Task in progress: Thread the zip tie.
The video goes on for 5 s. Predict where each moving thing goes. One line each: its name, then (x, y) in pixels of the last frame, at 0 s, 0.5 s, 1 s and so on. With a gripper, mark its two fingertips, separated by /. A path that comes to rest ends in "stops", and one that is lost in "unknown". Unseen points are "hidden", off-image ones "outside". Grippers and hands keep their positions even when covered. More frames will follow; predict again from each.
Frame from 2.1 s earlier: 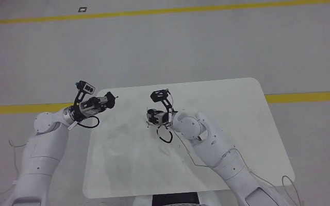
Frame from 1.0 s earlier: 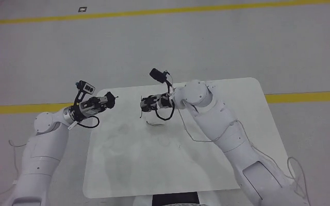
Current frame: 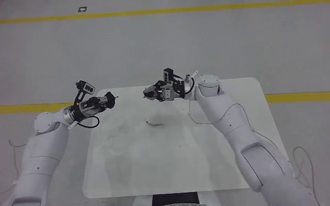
black zip tie: (144, 93) (146, 91) (142, 97) (142, 103) (144, 113) (145, 119) (147, 125) (148, 126) (150, 130) (148, 132) (147, 134)
black zip tie: (112, 99) (112, 99) (112, 99) (115, 101) (123, 107) (126, 110) (130, 113) (132, 113) (133, 116) (133, 118) (134, 121)
robot's left gripper: (113, 94)/(113, 94) (113, 94)/(113, 94) (113, 94)/(113, 94) (116, 95)/(116, 95) (126, 104)/(126, 104) (131, 105)/(131, 105) (132, 107)/(132, 107) (134, 109)/(134, 109) (135, 111)/(135, 111) (135, 113)/(135, 113) (136, 117)/(136, 117)
robot's right gripper: (142, 89)/(142, 89) (144, 89)/(144, 89) (140, 97)/(140, 97) (140, 101)/(140, 101) (140, 115)/(140, 115) (142, 121)/(142, 121) (143, 123)/(143, 123) (144, 123)/(145, 123) (146, 127)/(146, 127) (145, 129)/(145, 129) (143, 132)/(143, 132)

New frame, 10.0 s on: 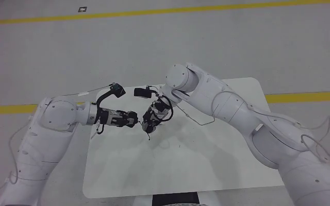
black zip tie: (145, 130) (144, 131) (144, 130) (144, 130) (144, 129) (144, 129) (144, 128) (145, 127) (145, 126) (147, 125) (143, 120)
robot's right gripper: (141, 128)/(141, 128) (140, 129)/(140, 129) (140, 129)/(141, 129) (140, 128)/(140, 128) (140, 128)/(140, 128) (140, 127)/(140, 127) (140, 127)/(141, 127) (140, 127)/(140, 127) (139, 126)/(140, 126) (134, 124)/(146, 125) (132, 103)/(156, 110)

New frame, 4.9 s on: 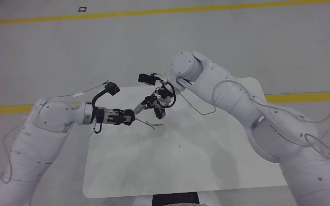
black zip tie: (145, 123) (138, 110) (124, 101) (119, 89) (118, 86) (123, 85) stops
black zip tie: (131, 118) (124, 109) (113, 104) (109, 96) (109, 96) (115, 96) stops
robot's left gripper: (133, 115)/(133, 115) (126, 105)/(126, 105) (115, 99)/(115, 99) (111, 91)/(111, 91) (110, 91)/(110, 91) (117, 90)/(117, 90) stops
robot's right gripper: (131, 110)/(156, 114) (139, 82)/(158, 96) (147, 76)/(163, 92) (148, 75)/(165, 86) (148, 75)/(164, 80) (139, 82)/(154, 75) (130, 89)/(146, 74) (123, 90)/(133, 80) (121, 85)/(126, 81) stops

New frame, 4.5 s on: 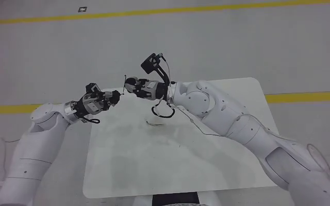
black zip tie: (124, 85) (125, 85) (125, 85) (125, 85) (125, 86) (124, 89) (124, 85) (124, 81) (123, 76) (123, 72) (122, 71)
black zip tie: (118, 95) (118, 95) (118, 95) (118, 95) (118, 95) (118, 96) (118, 95) (118, 92) (118, 88) (118, 84) (118, 83)
robot's left gripper: (119, 91)/(119, 91) (119, 91)/(119, 91) (119, 91)/(119, 91) (119, 91)/(119, 91) (119, 91)/(119, 91) (119, 91)/(119, 91) (119, 91)/(119, 91) (119, 91)/(119, 91) (116, 83)/(116, 83) (121, 81)/(120, 81) (123, 79)/(122, 79)
robot's right gripper: (123, 83)/(124, 83) (123, 84)/(124, 83) (122, 85)/(125, 82) (123, 83)/(124, 82) (123, 83)/(124, 83) (123, 86)/(123, 86) (123, 86)/(124, 85) (124, 95)/(139, 79) (131, 93)/(151, 70) (132, 95)/(152, 68) (132, 89)/(156, 63)

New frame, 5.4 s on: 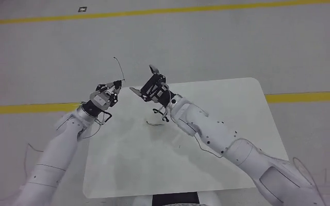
black zip tie: (121, 70) (121, 70) (121, 70) (120, 70) (117, 71) (118, 75) (125, 79) (128, 82) (127, 85) stops
robot's right gripper: (129, 88)/(152, 63) (126, 83)/(136, 71) (123, 82)/(131, 73) (122, 81)/(128, 74) (125, 77)/(125, 77) (128, 77)/(128, 77) (134, 79)/(134, 79) (139, 80)/(139, 80) (143, 82)/(143, 81) (142, 86)/(142, 85) (129, 107)/(145, 82)

